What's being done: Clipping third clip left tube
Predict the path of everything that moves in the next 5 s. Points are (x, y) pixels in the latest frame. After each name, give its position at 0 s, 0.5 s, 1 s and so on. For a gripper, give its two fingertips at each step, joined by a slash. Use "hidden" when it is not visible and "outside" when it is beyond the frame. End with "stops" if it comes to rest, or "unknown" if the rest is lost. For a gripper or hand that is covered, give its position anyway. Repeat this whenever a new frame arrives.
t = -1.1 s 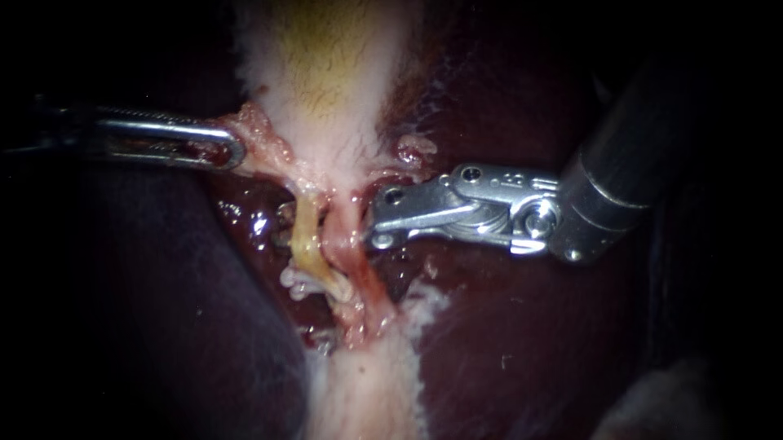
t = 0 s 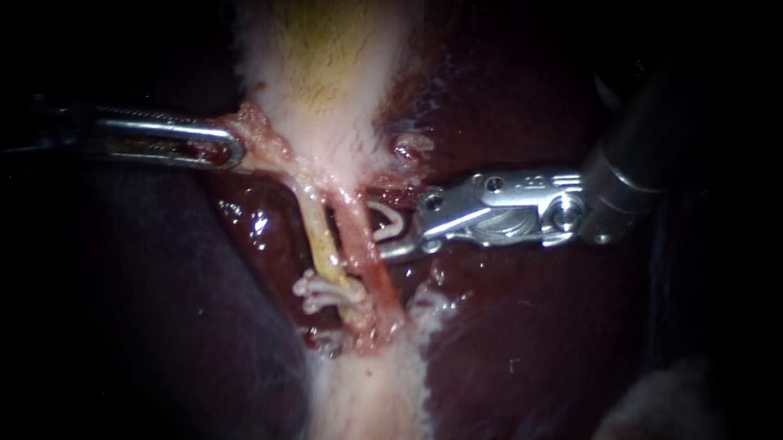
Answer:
white surgical clip: (371, 225) (431, 229) (401, 233) (379, 232) (358, 232) (344, 234) (327, 230) (307, 226) (295, 229) (293, 220) (292, 212)
yellow tube: (322, 244) (322, 238) (321, 238) (319, 238) (317, 237) (316, 237) (316, 237) (316, 238) (310, 237) (311, 234) (312, 230)
right gripper: (338, 200)/(336, 263) (394, 204)/(389, 270) (360, 204)/(352, 276) (339, 205)/(331, 274) (320, 206)/(313, 273) (310, 207)/(301, 274) (293, 205)/(282, 268) (269, 202)/(256, 264) (251, 208)/(240, 274) (249, 205)/(241, 250) (248, 203)/(242, 227)

